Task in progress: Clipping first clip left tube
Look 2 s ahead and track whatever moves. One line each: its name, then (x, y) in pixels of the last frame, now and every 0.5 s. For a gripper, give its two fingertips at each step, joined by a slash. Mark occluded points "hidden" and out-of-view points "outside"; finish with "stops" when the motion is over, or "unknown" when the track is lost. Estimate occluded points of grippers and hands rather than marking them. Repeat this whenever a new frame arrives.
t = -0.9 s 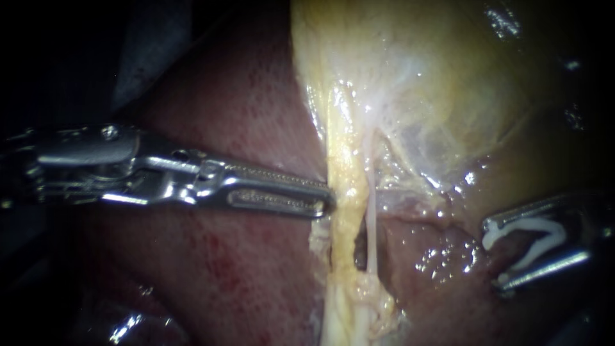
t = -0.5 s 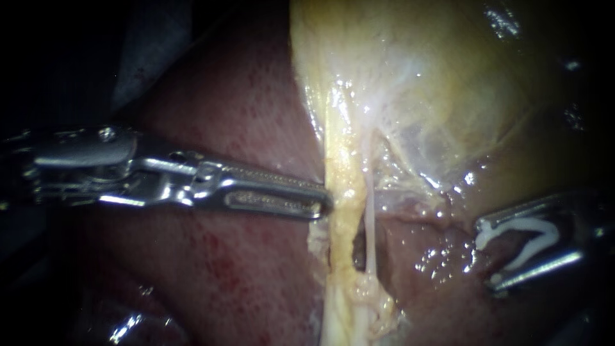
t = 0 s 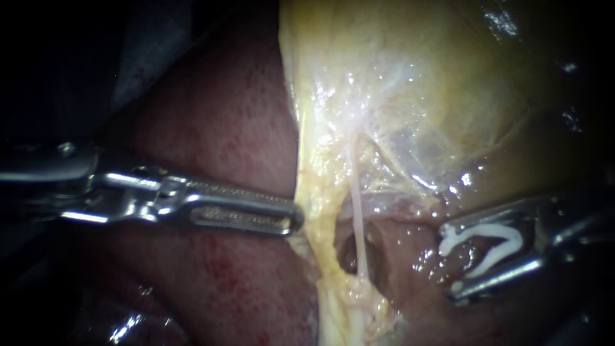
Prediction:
white surgical clip: (482, 249) (407, 266) (381, 259) (355, 264) (332, 280)
left gripper: (302, 214)/(298, 227) (295, 218)/(292, 232) (296, 222)/(293, 237) stops
right gripper: (442, 231)/(452, 298) (370, 248)/(369, 316) (349, 240)/(344, 305) (327, 245)/(320, 307) (305, 264)/(298, 320)

